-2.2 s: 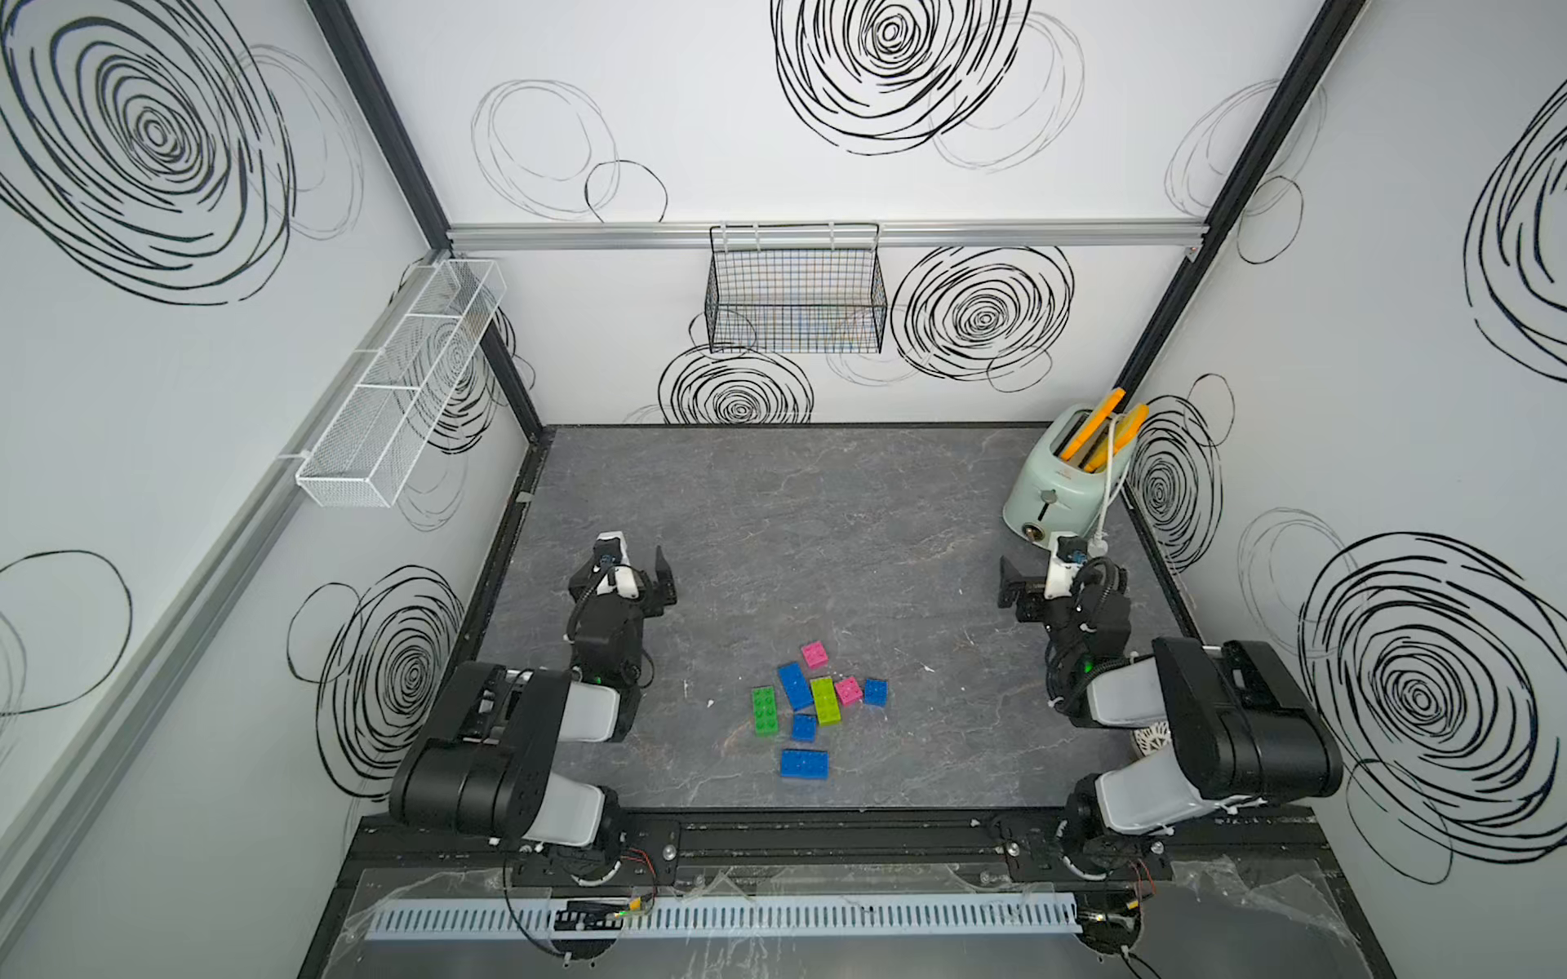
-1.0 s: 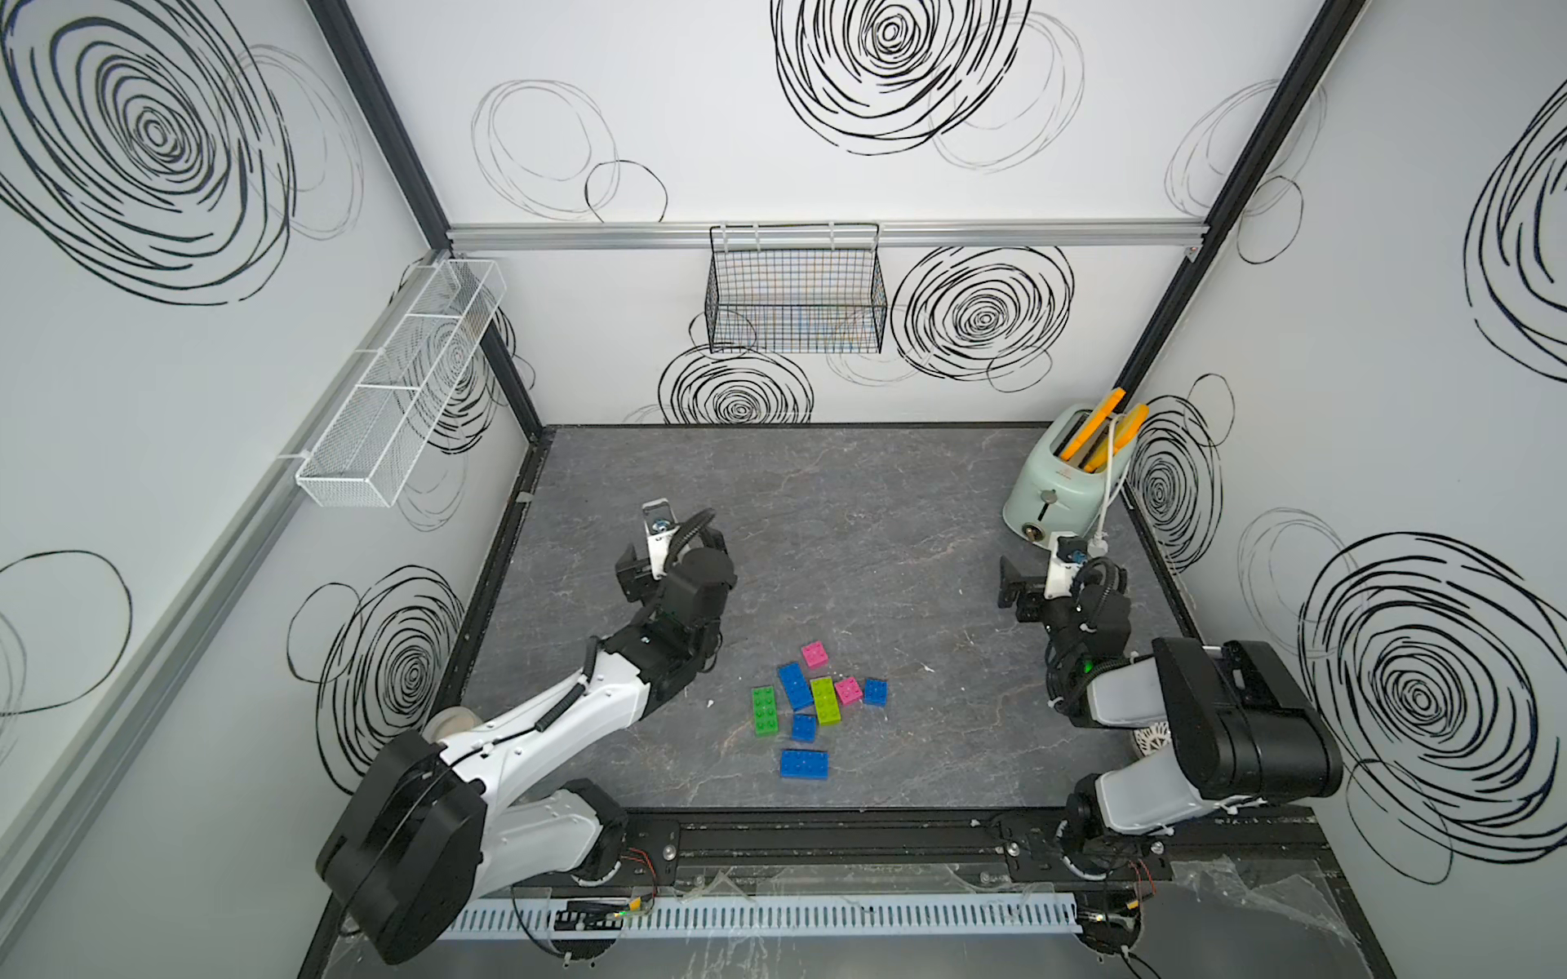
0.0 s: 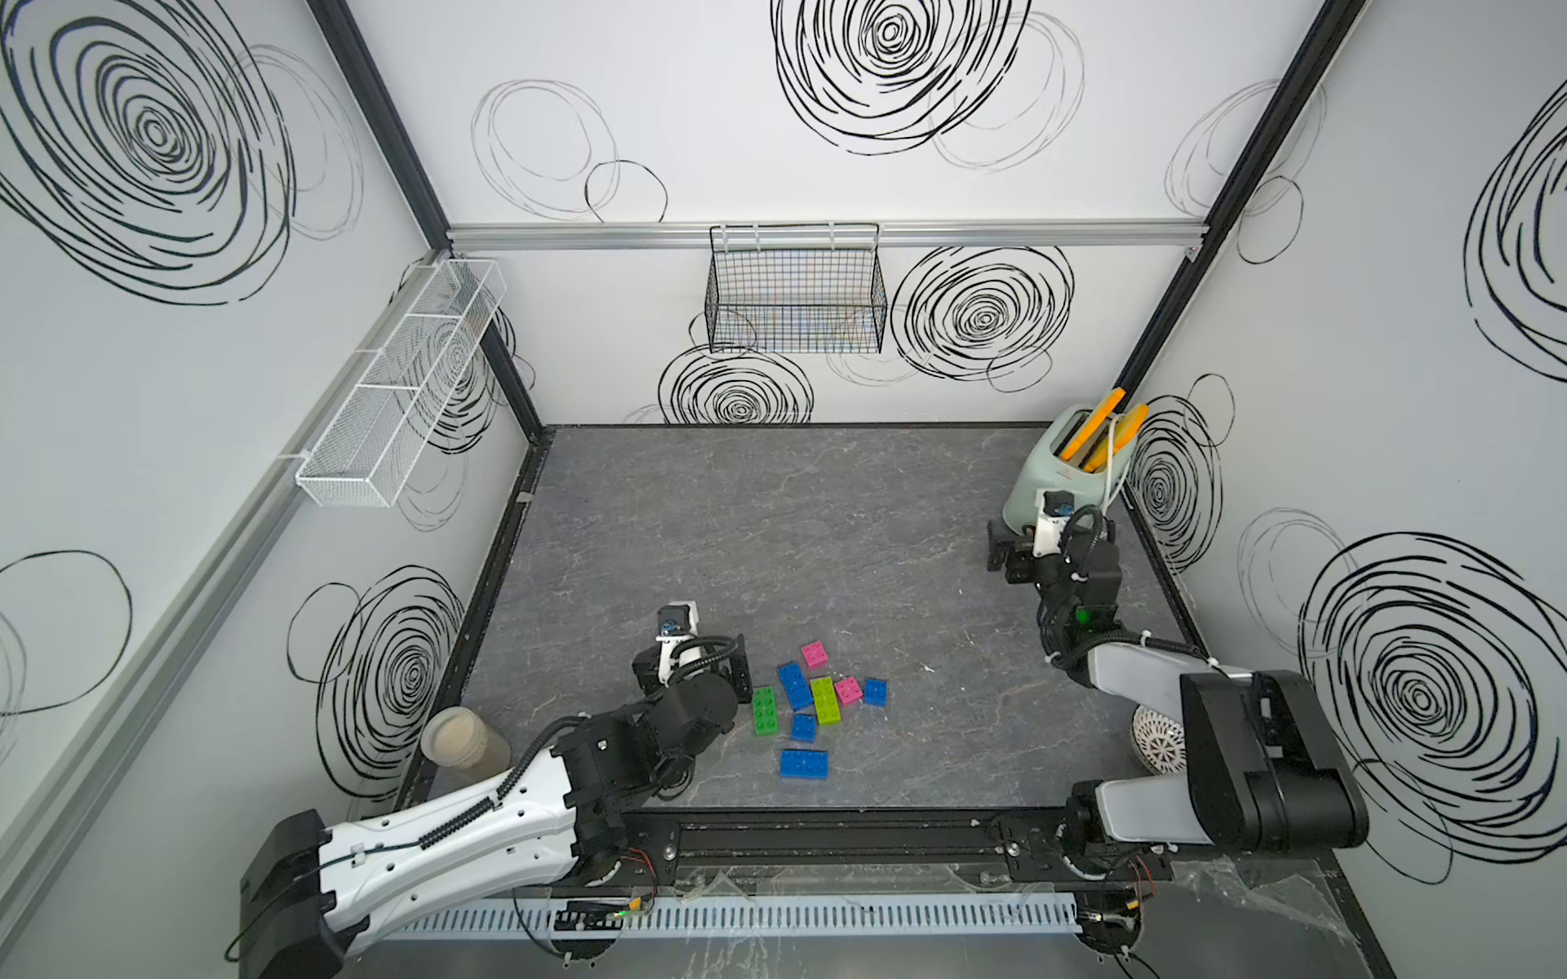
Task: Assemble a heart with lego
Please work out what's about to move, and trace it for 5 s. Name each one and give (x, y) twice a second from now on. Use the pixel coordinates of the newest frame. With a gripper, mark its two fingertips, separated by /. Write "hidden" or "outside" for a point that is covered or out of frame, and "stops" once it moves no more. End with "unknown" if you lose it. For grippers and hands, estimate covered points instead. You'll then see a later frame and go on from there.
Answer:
lime green long brick: (825, 700) (825, 700) (825, 700) (825, 698) hidden (827, 692) (825, 695) (828, 692) (828, 690) (828, 681) (834, 662)
left gripper: (642, 656)/(739, 639) (639, 653)/(737, 632) (621, 651)/(719, 621) (617, 651)/(715, 619) (615, 651)/(715, 619) (615, 652)/(716, 621) (617, 656)/(718, 624) (621, 652)/(723, 623) (636, 642)/(732, 617) (680, 628)/(757, 613) (738, 611)/(786, 603)
right gripper: (992, 524)/(1097, 516) (892, 605)/(968, 564) (830, 704)/(859, 654) (817, 711)/(839, 671) (810, 705)/(834, 671) (820, 707)/(839, 677) (818, 712)/(838, 680) (823, 707)/(840, 678) (823, 703)/(840, 676) (823, 692)/(840, 667) (830, 674)/(847, 650)

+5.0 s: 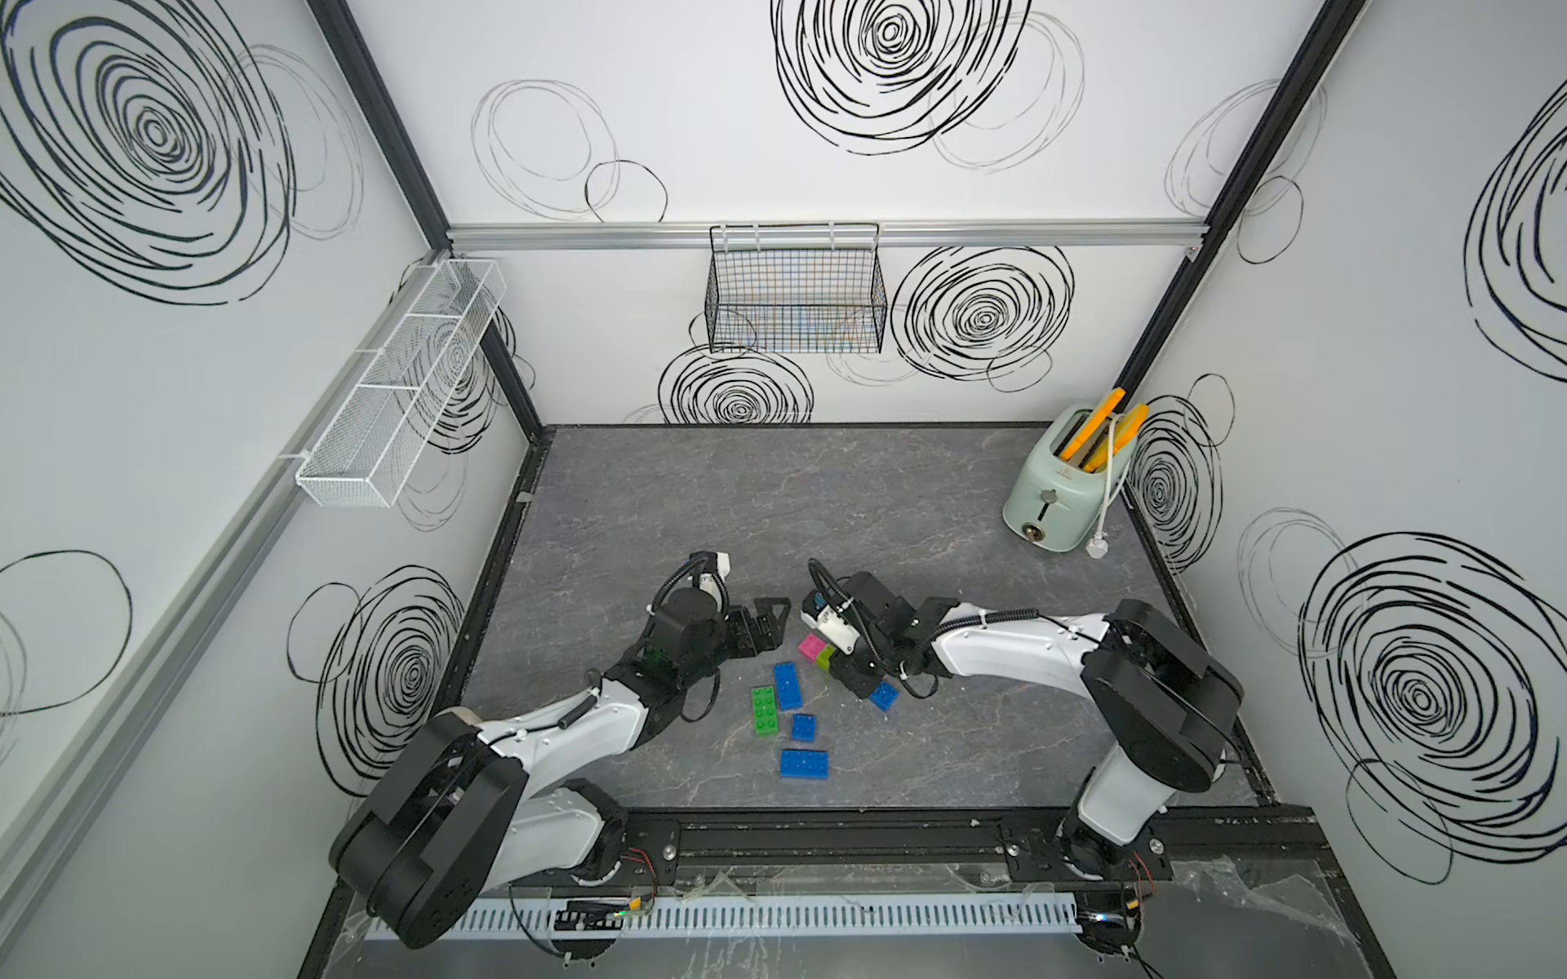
lime green long brick: (835, 661) (825, 639) (815, 614) (807, 625) (800, 627) (798, 629) (798, 629) (798, 630) stops
right gripper: (830, 673)/(847, 649) (820, 650)/(837, 625) (810, 627)/(828, 602) (804, 635)/(819, 610) (795, 637)/(812, 613) (793, 639)/(810, 614) (793, 639)/(810, 614) (791, 640)/(810, 615) (796, 642)/(813, 618) (803, 644)/(819, 619) (810, 633)/(835, 604)

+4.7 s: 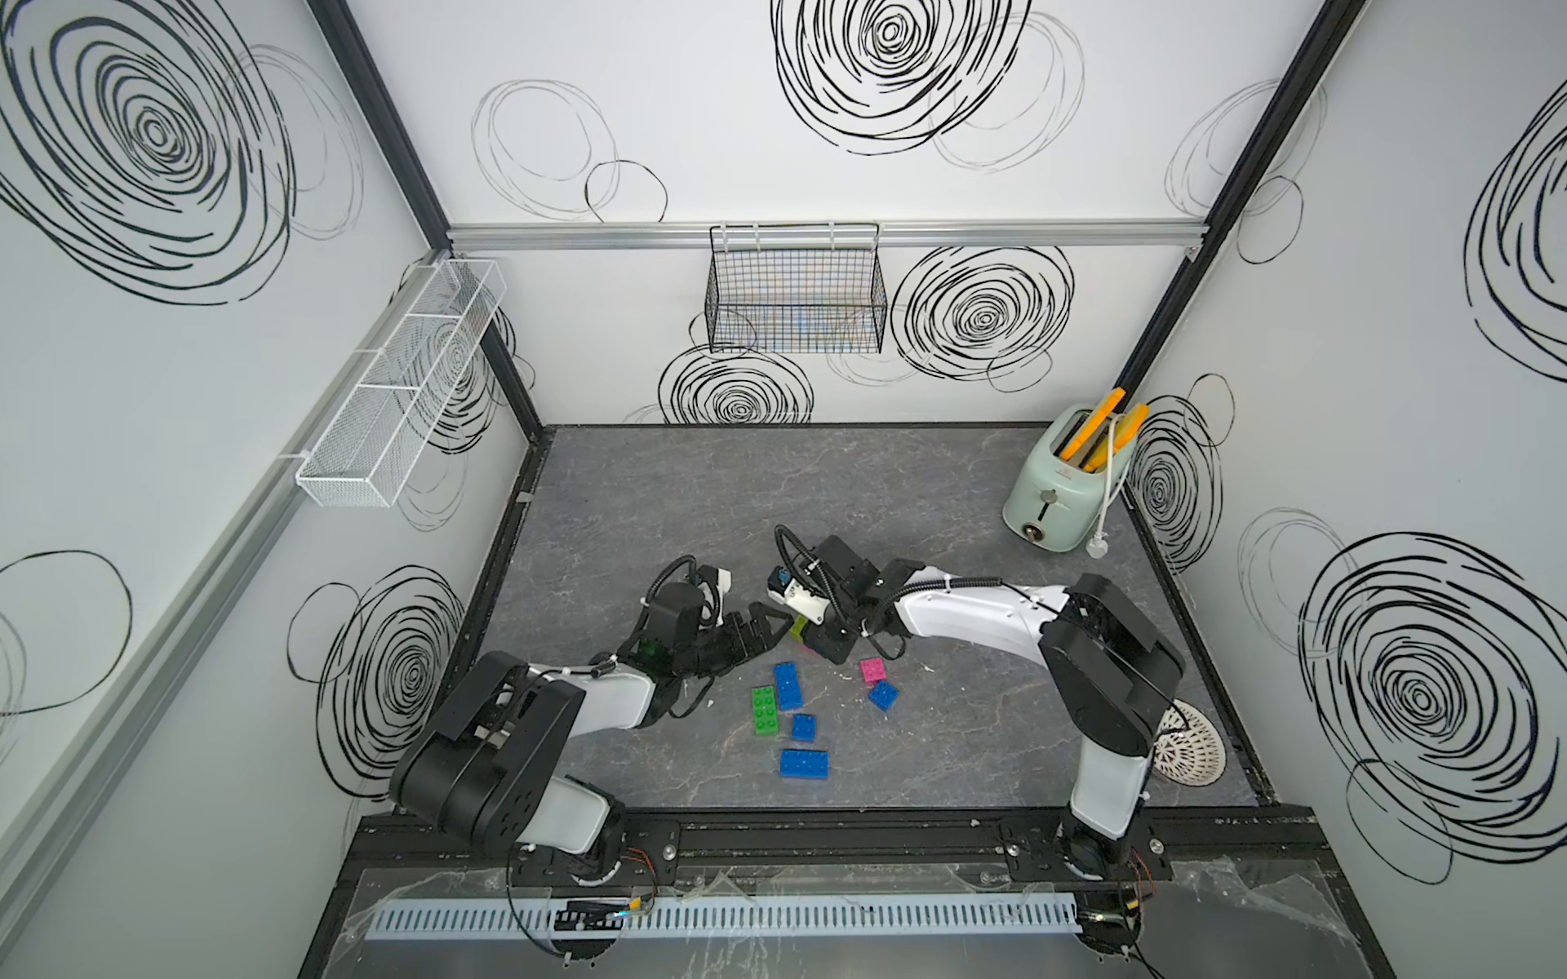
blue long brick: (786, 685) (786, 685) (786, 685) (786, 685) (784, 682) (783, 680) (782, 679) (796, 647) (804, 624) stops
left gripper: (759, 605)/(793, 617) (752, 598)/(786, 610) (701, 586)/(734, 591) (676, 583)/(708, 586) (678, 584)/(709, 589) (678, 587)/(710, 591) (681, 589)/(713, 594) (704, 593)/(736, 601) (728, 587)/(761, 597) (746, 582)/(780, 594) (759, 587)/(790, 605)
right gripper: (803, 644)/(820, 619) (815, 625)/(845, 594) (788, 673)/(819, 643) (772, 695)/(802, 668) (773, 693)/(799, 668) (774, 693)/(798, 668) (772, 691)/(797, 667) (789, 659)/(810, 635) (801, 636)/(819, 611) stops

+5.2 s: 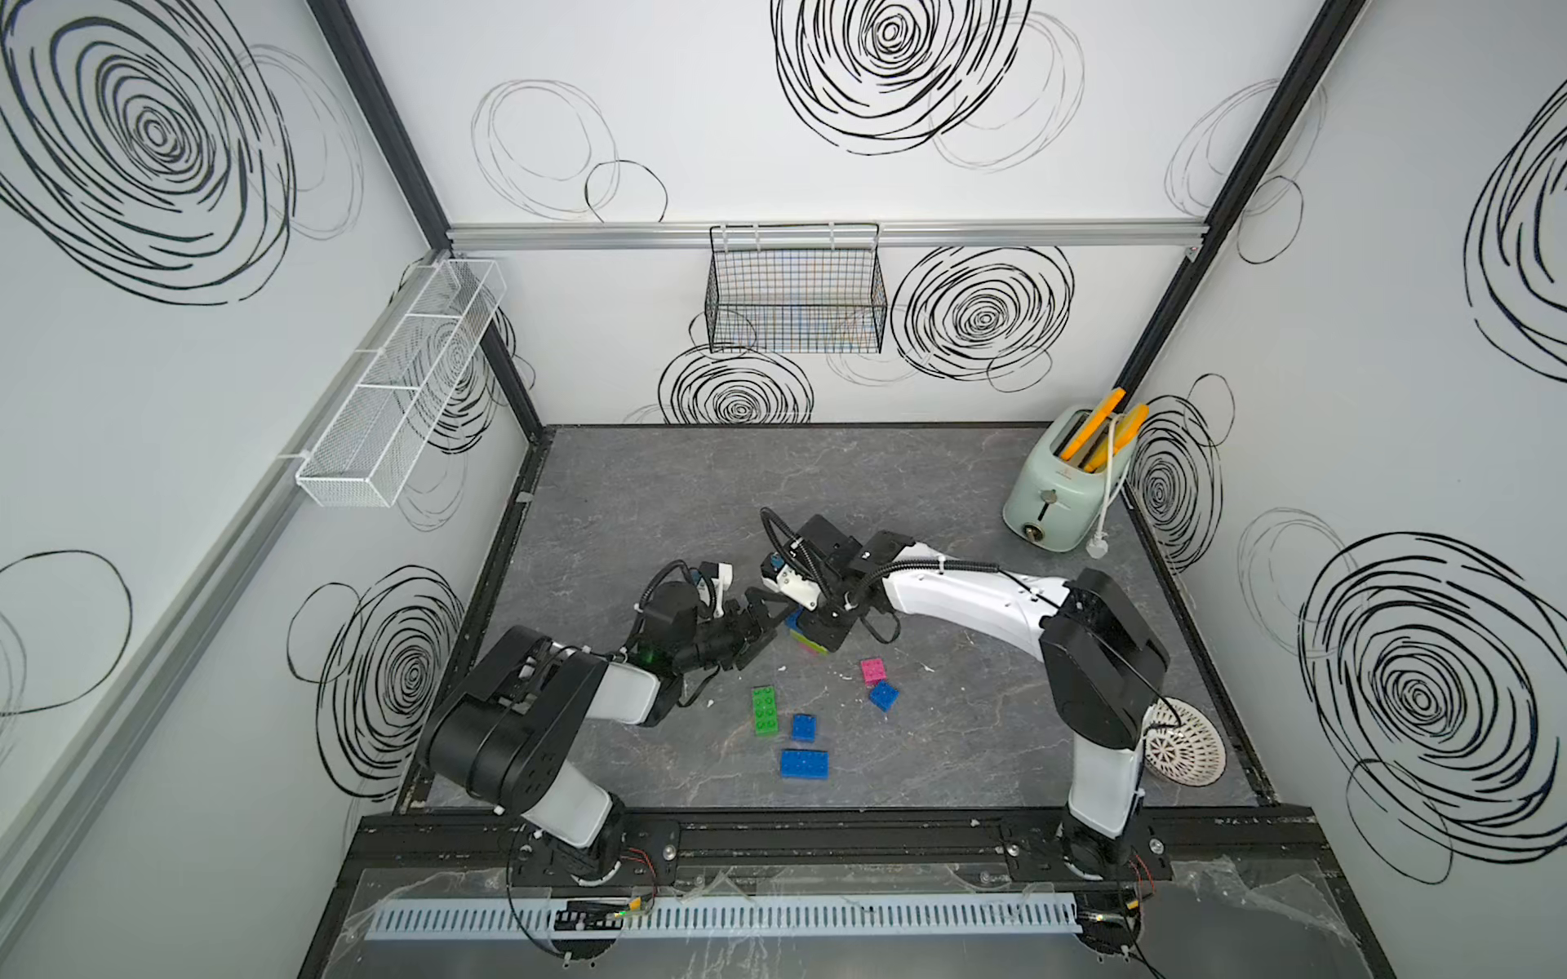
left gripper: (761, 590)/(791, 609) (769, 598)/(788, 625) (776, 602)/(788, 634) (782, 604)/(790, 636) (788, 606)/(792, 636) stops
right gripper: (798, 634)/(815, 609) (798, 634)/(815, 609) (798, 634)/(815, 609) (798, 634)/(815, 609) (800, 634)/(819, 609) (816, 639)/(840, 614) (841, 649)/(871, 623) (854, 660)/(885, 638) (854, 669)/(880, 647) (853, 669)/(875, 648) (845, 658)/(865, 639)

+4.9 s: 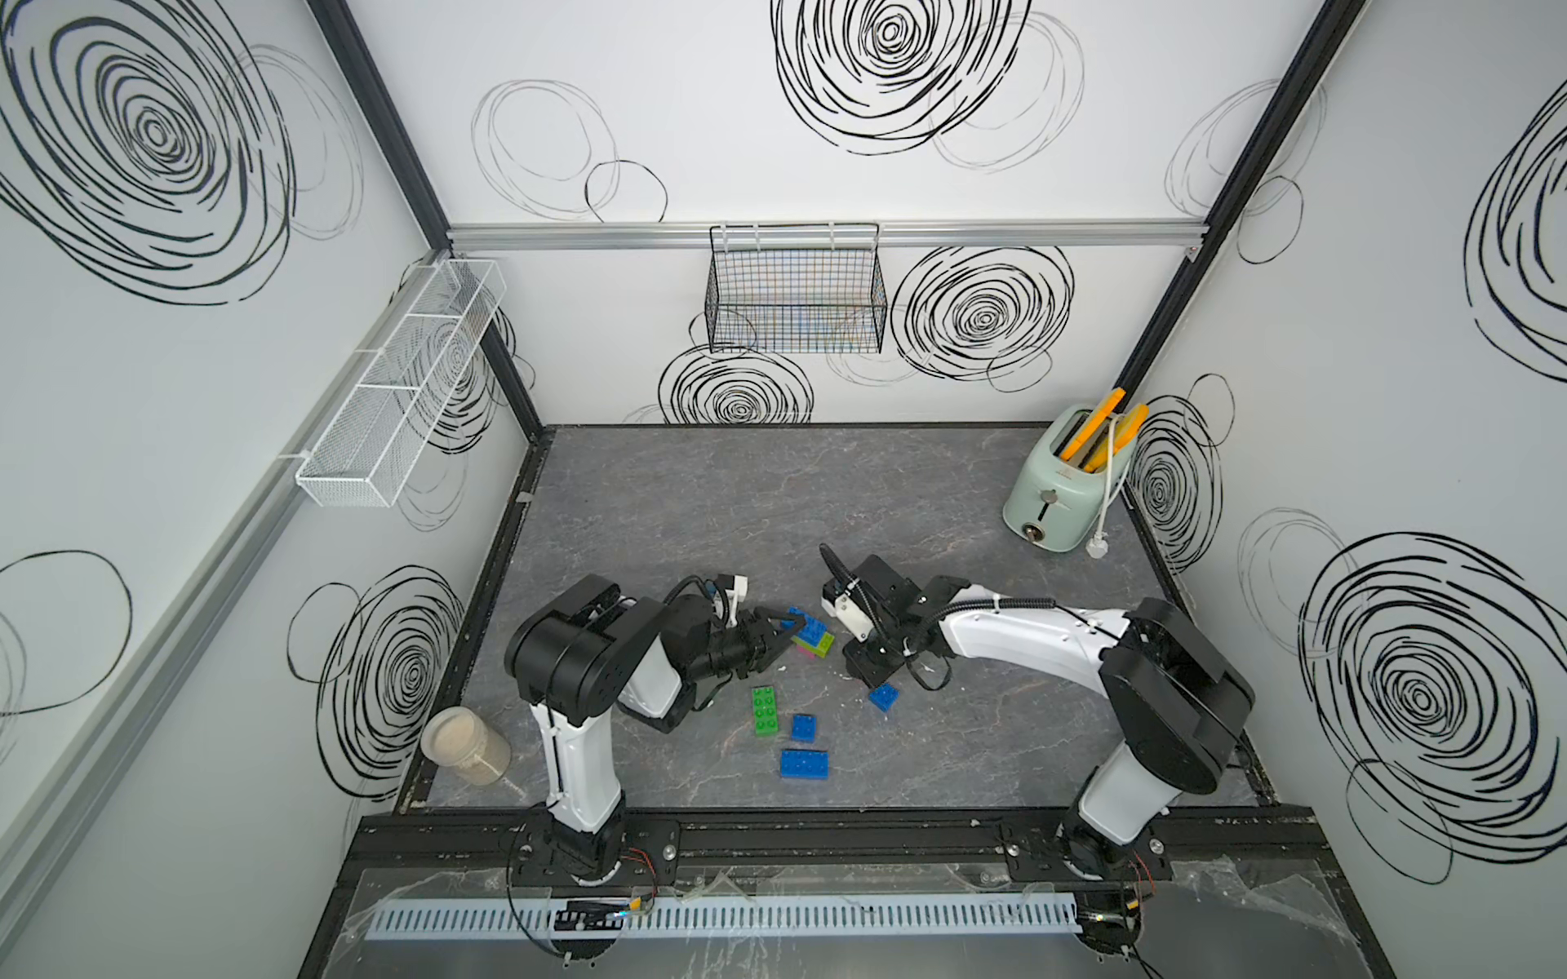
right gripper: (847, 663)/(867, 644) (837, 639)/(857, 622) (832, 644)/(852, 627) (828, 649)/(847, 631) (819, 649)/(839, 629) (816, 647)/(837, 629) (825, 633)/(850, 611) (823, 653)/(850, 627) (813, 724)/(837, 693) (801, 781)/(820, 744) (797, 784)/(813, 747)

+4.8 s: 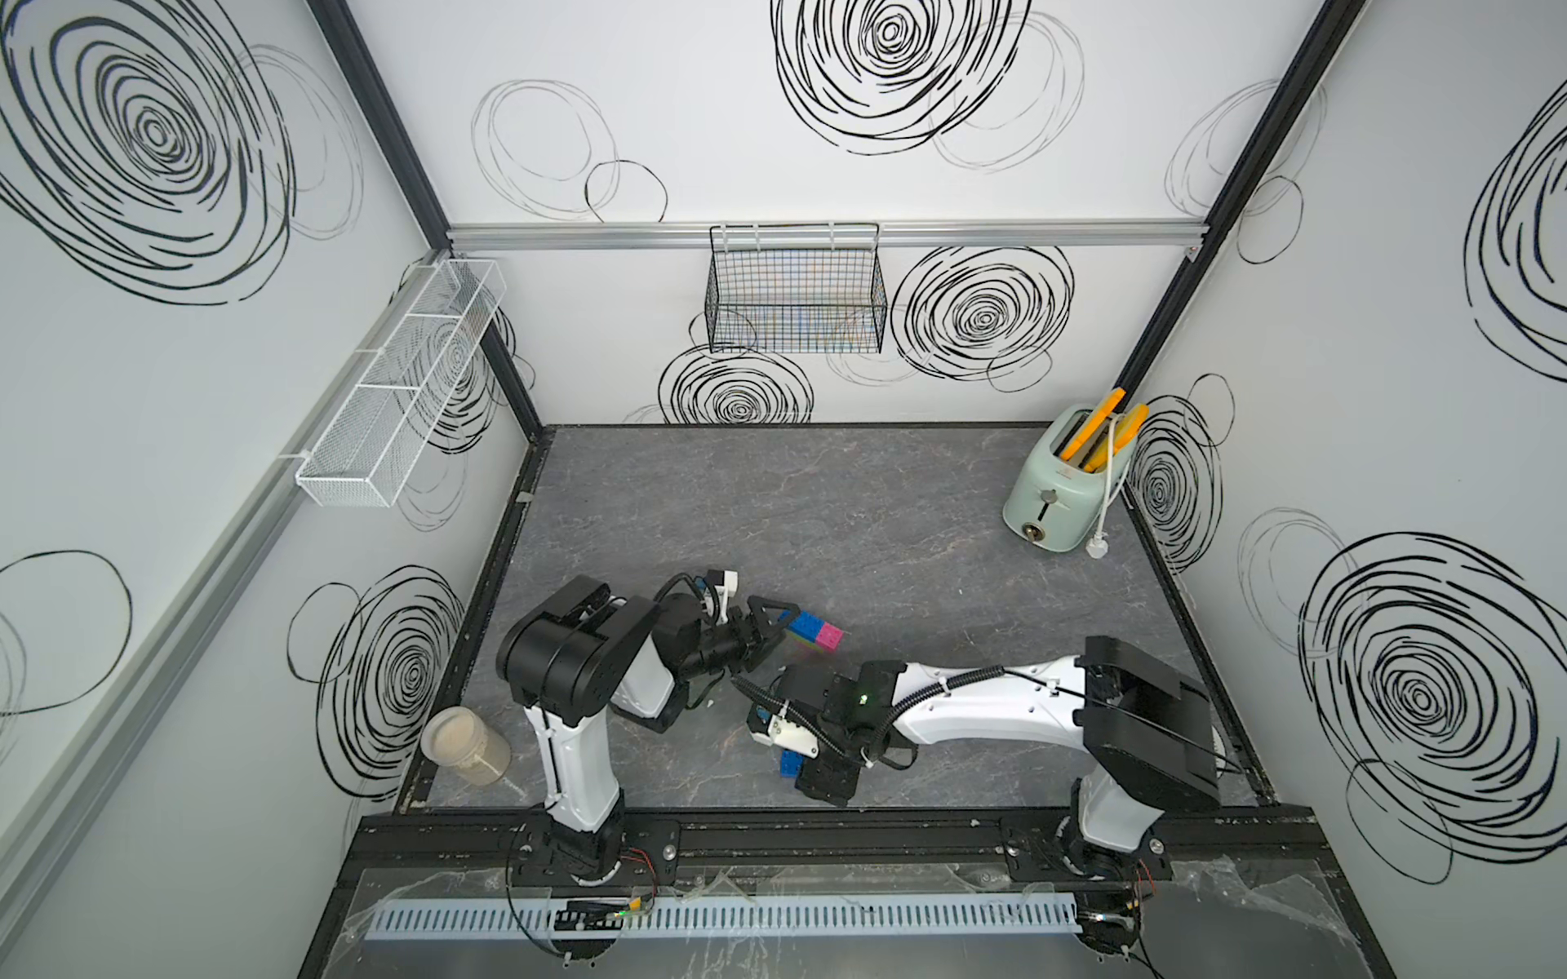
blue long brick: (803, 764) (803, 764) (807, 751) (822, 680) (819, 596) (797, 598) (792, 606) (791, 609) (791, 609) hidden hidden
left gripper: (796, 607)/(783, 634) (791, 602)/(776, 634) (786, 598)/(768, 632) (783, 592)/(766, 626) (780, 584)/(767, 620) (769, 581)/(757, 617) (773, 583)/(762, 618) (783, 592)/(775, 624) (790, 600)/(782, 628) stops
right gripper: (798, 786)/(815, 746) (795, 781)/(811, 748) (799, 766)/(814, 736) (817, 695)/(832, 666) (814, 610)/(831, 583) (792, 611)/(809, 586) (787, 618)/(804, 594) stops

